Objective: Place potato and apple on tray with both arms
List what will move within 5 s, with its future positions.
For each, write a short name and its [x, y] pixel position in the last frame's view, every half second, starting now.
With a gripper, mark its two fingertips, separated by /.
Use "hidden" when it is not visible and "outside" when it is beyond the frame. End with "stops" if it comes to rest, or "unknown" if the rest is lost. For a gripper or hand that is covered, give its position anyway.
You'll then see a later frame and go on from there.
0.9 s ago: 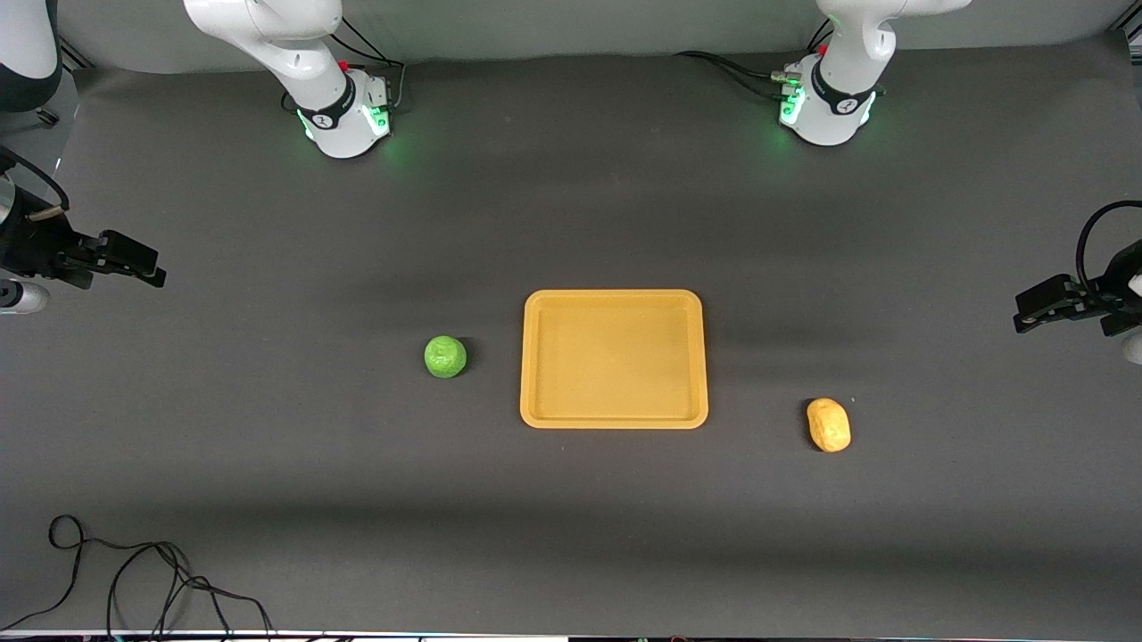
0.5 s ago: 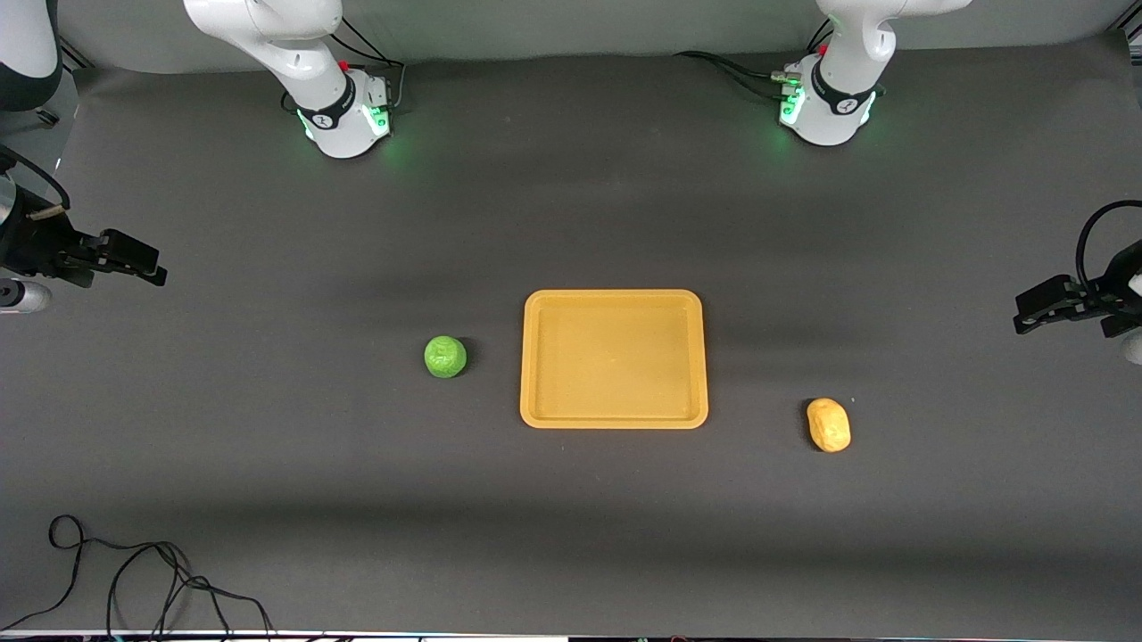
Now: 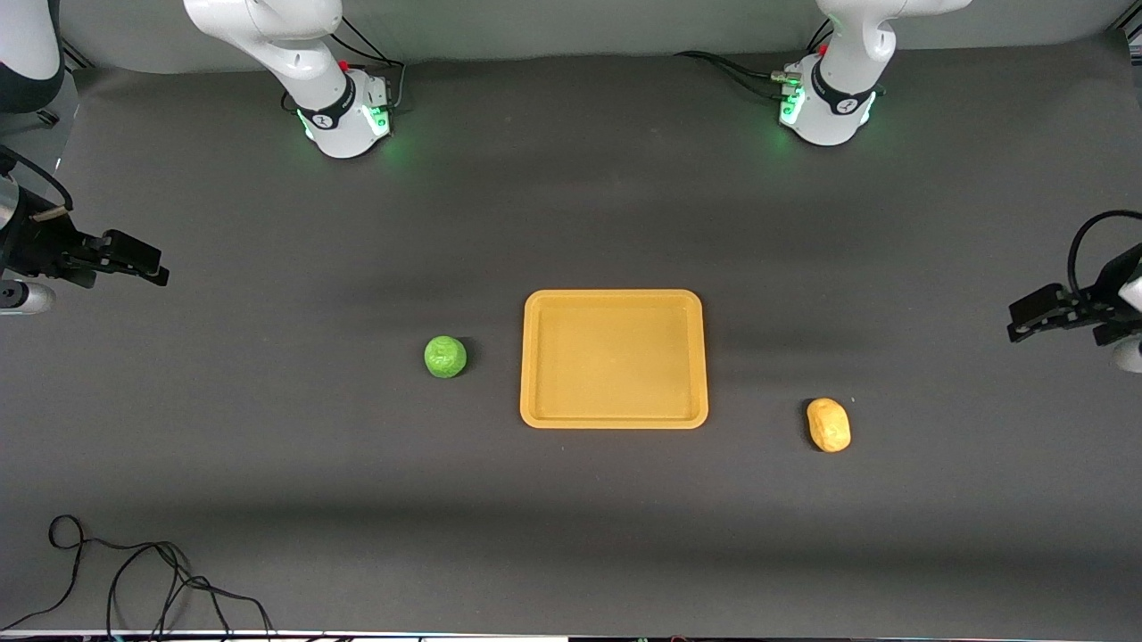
green apple: [444, 357] [444, 357] [444, 357] [444, 357] [444, 357] [444, 357] [444, 357] [444, 357] [446, 359] [451, 362] [477, 329]
yellow potato: [828, 424] [828, 424] [828, 424] [828, 424] [823, 428] [823, 430] [773, 414] hidden hidden [678, 358] [678, 358]
robot's left gripper: [1016, 333]/[1095, 335] [947, 347]/[1016, 350] [841, 381]/[897, 388] [799, 401]/[848, 407] [800, 413]/[843, 419] [808, 420]/[838, 423] [706, 384]/[737, 380] [660, 347]/[690, 344] [662, 354]/[698, 351] [673, 359]/[723, 353] [840, 343]/[908, 336]
robot's right gripper: [97, 281]/[163, 280] [97, 283]/[164, 281] [117, 291]/[183, 287] [242, 296]/[309, 291] [327, 282]/[392, 279] [351, 294]/[411, 290] [378, 314]/[431, 311] [402, 339]/[450, 336] [423, 355]/[467, 352] [432, 362]/[465, 359] [383, 339]/[424, 337]

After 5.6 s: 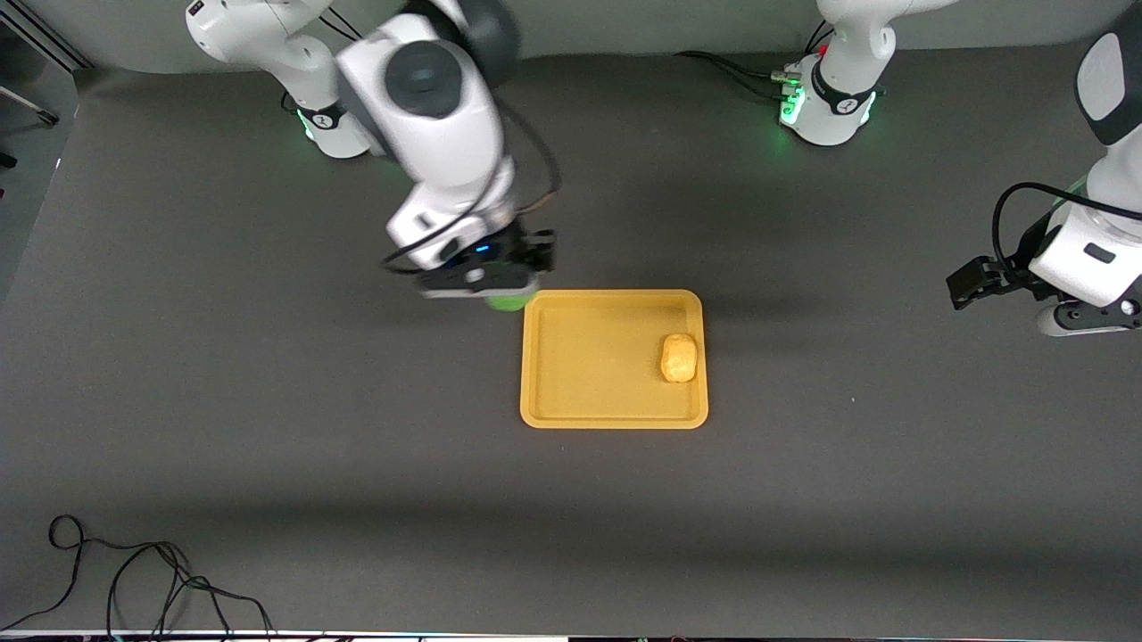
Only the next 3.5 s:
green apple: [509, 291] [563, 326] [608, 355] stops
robot's left gripper: [959, 301]/[1033, 292] [989, 297]/[1064, 287] [1015, 285]/[1093, 278] [1006, 283]/[1084, 278] [1003, 289]/[1082, 285] [1011, 271]/[1093, 268] [1007, 274]/[1088, 271] [988, 281]/[1064, 280]
robot's right gripper: [487, 280]/[533, 279] [588, 298]/[627, 303] [591, 351]/[626, 356] [587, 356]/[631, 362] [572, 326]/[627, 335] [429, 285]/[497, 293] [194, 287]/[266, 287] [91, 288]/[161, 286]

